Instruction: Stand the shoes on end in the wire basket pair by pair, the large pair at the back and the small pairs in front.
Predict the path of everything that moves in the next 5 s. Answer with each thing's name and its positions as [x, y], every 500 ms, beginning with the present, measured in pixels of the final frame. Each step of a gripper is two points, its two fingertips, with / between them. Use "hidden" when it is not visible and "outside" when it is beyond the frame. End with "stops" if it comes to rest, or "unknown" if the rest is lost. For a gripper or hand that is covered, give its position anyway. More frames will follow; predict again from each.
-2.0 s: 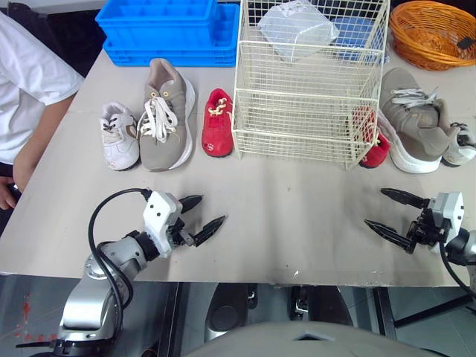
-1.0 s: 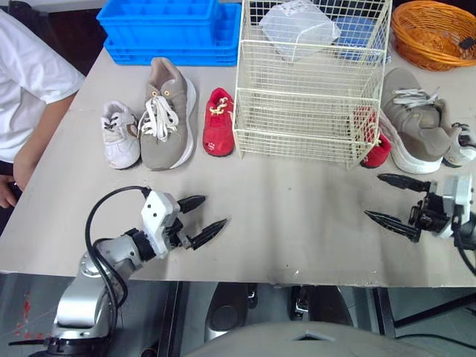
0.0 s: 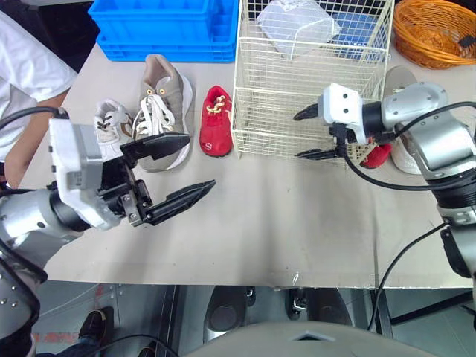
cream wire basket: [311, 79] [296, 79] [291, 78] [292, 78] [293, 78] [297, 78] [303, 79] stops
large grey sneaker: [415, 121] [408, 120] [404, 120] [404, 120] [404, 120] [408, 120] [414, 121] [414, 121] [413, 121] [445, 93] [412, 39]
left gripper: [191, 138]/[216, 181] [188, 134]/[214, 176] [185, 134]/[210, 175] [186, 137]/[210, 177] [186, 138]/[210, 178] [193, 136]/[216, 178] [206, 132]/[228, 177] [236, 123]/[256, 170] [260, 124]/[278, 171] [267, 126]/[283, 171] [260, 121]/[273, 165]
right gripper: [293, 118]/[294, 155] [292, 141]/[291, 149] [283, 140]/[281, 149] [277, 141]/[275, 150] [275, 137]/[272, 146] [302, 116]/[295, 132] [348, 83]/[335, 111] [425, 123]/[406, 133] [446, 138]/[433, 140] outside [431, 19]/[422, 24]

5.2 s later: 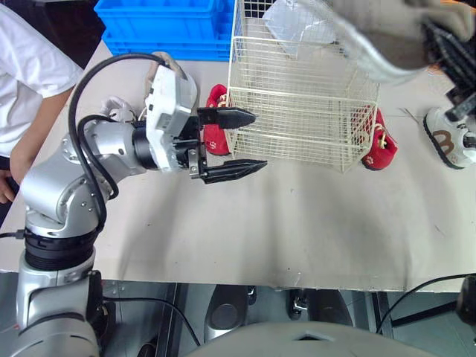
large grey sneaker: [376, 15] [335, 71] [295, 128] [254, 184] [271, 109] [286, 58] [299, 46] [309, 45] [303, 43] [335, 0] [337, 8]
left gripper: [256, 118]/[268, 163] [246, 130]/[256, 167] [236, 142]/[244, 171] [225, 155]/[232, 175] [236, 101]/[243, 112] [248, 56]/[257, 68] [265, 26]/[274, 54] [272, 25]/[281, 54] [261, 5]/[289, 46] [222, 0]/[266, 39] [211, 11]/[249, 41]
right gripper: [431, 19]/[422, 24] [393, 61]/[391, 70] [355, 104]/[359, 117] [316, 147]/[327, 163] [371, 68]/[356, 110] [388, 15]/[363, 56] [348, 0]/[336, 0] [360, 0]/[351, 0] [360, 0]/[351, 0] outside outside

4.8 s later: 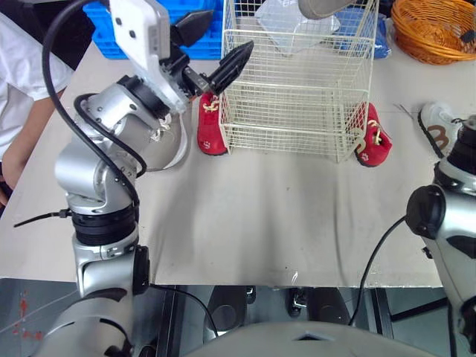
cream wire basket: [297, 74] [298, 74] [300, 74] [300, 74] [299, 74] [299, 74] [298, 74] [297, 74] [294, 74] [282, 74] [285, 72]
large grey sneaker: [331, 3] [346, 15] [345, 31] [338, 34] [333, 36] [335, 36] [335, 36] [335, 36] [331, 36] [317, 36] [320, 34]
large grey sneaker: [160, 112] [161, 112] [163, 112] [162, 112] [161, 112] [161, 112] [161, 112] [159, 112] [158, 113] [147, 116] [140, 108]
small red shoe: [370, 135] [371, 135] [373, 136] [372, 136] [371, 136] [371, 136] [371, 136] [370, 135] [367, 135] [357, 132] [359, 131]
small red shoe: [213, 120] [214, 120] [216, 120] [215, 120] [214, 120] [215, 120] [214, 120] [213, 119] [210, 120] [202, 122] [203, 120]
left gripper: [214, 12]/[253, 42] [205, 10]/[244, 39] [210, 16]/[246, 48] [215, 11]/[251, 49] [217, 9]/[253, 51] [196, 23]/[231, 56] [130, 54]/[161, 62] [131, 92]/[147, 91] [141, 106]/[148, 101] [133, 111]/[136, 105] [120, 102]/[124, 96]
right gripper: outside outside [388, 0]/[381, 4] [385, 0]/[377, 5] [390, 0]/[376, 5] [406, 17]/[371, 25] [344, 91]/[317, 129] [325, 107]/[299, 152] [321, 105]/[294, 149] [321, 104]/[293, 148] [317, 101]/[291, 146]

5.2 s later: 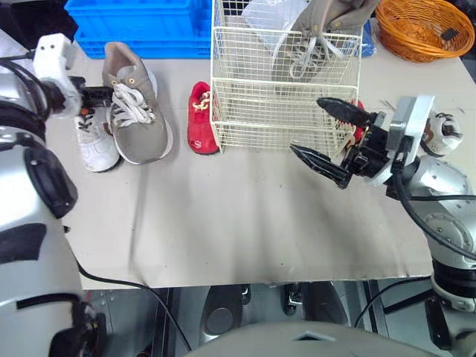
cream wire basket: [286, 71] [294, 71] [294, 71] [293, 71] [293, 71] [294, 71] [295, 71] [293, 71] [294, 72] [297, 73] [298, 74]
large grey sneaker: [321, 33] [329, 31] [330, 31] [329, 31] [328, 31] [329, 31] [332, 32] [328, 33] [331, 34] [333, 35] [335, 36]
large grey sneaker: [137, 105] [115, 29] hidden hidden [268, 4] [262, 19] [264, 31] [262, 33] [265, 34] [267, 36] [269, 37]
small red shoe: [203, 119] [209, 117] [209, 117] [208, 117] [208, 117] [209, 117] [211, 118] [209, 118] [210, 118] [213, 119] [215, 119]
left gripper: [115, 98]/[119, 93] [74, 20]/[81, 18] outside outside outside [242, 3]/[253, 8] [232, 0]/[257, 3] [213, 0]/[253, 6] outside [226, 87]/[246, 124] [245, 113]/[260, 154]
right gripper: [316, 100]/[290, 145] [314, 95]/[291, 141] [336, 77]/[306, 118] [366, 57]/[327, 91] [402, 40]/[354, 68] [409, 34]/[359, 63] [404, 37]/[355, 66] [417, 44]/[368, 71] [434, 65]/[387, 87] [415, 120]/[379, 136] [390, 145]/[367, 153]

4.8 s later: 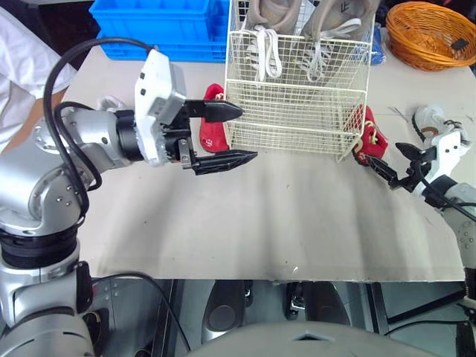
small red shoe: [366, 135] [363, 135] [352, 119] [341, 103] [319, 123] [298, 143] [284, 149] [299, 106] [307, 90] [321, 75] [357, 33]
left gripper: [243, 112]/[258, 153] [248, 115]/[262, 155] [242, 95]/[256, 136] [237, 75]/[250, 118] [247, 101]/[256, 133] [257, 126]/[263, 148] [265, 138]/[269, 152] [270, 105]/[277, 118] [276, 95]/[285, 107] [267, 86]/[280, 104] [246, 60]/[271, 94]
right gripper: [395, 144]/[365, 156] [382, 145]/[370, 147] [384, 139]/[378, 147] [387, 132]/[385, 147] [359, 137]/[361, 151] [332, 141]/[337, 155] [322, 132]/[324, 156] [356, 84]/[337, 126] [346, 73]/[326, 86] [353, 62]/[343, 66] [396, 19]/[388, 24]

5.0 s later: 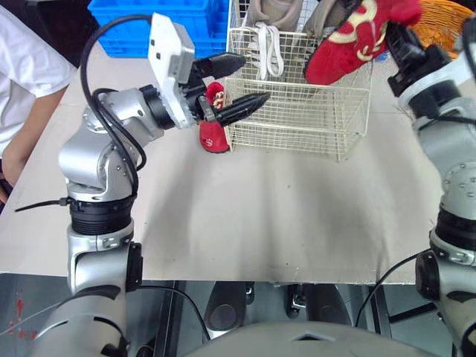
small red shoe: [357, 33] [346, 60] [338, 82] [338, 82] [335, 81] [333, 81] [335, 82] [337, 82] stops
small red shoe: [215, 118] [215, 118] [215, 118] [216, 118] [211, 119] [204, 116] [217, 83] [235, 41] [249, 23] [255, 41] [260, 58]
left gripper: [246, 60]/[271, 94] [235, 57]/[261, 90] [215, 57]/[241, 85] [176, 76]/[199, 78] [204, 103]/[212, 98] [196, 111]/[199, 103] [203, 75]/[207, 71] [213, 28]/[219, 29] [219, 5]/[231, 12] [219, 18]/[241, 34] [219, 31]/[251, 55]
right gripper: [396, 19]/[388, 24] [394, 49]/[370, 52] [386, 83]/[350, 90] [357, 121]/[328, 156] [351, 126]/[323, 166] [348, 125]/[320, 169] [357, 114]/[327, 156] [369, 100]/[335, 139] [385, 92]/[348, 126] [407, 90]/[367, 120] [429, 89]/[386, 114]

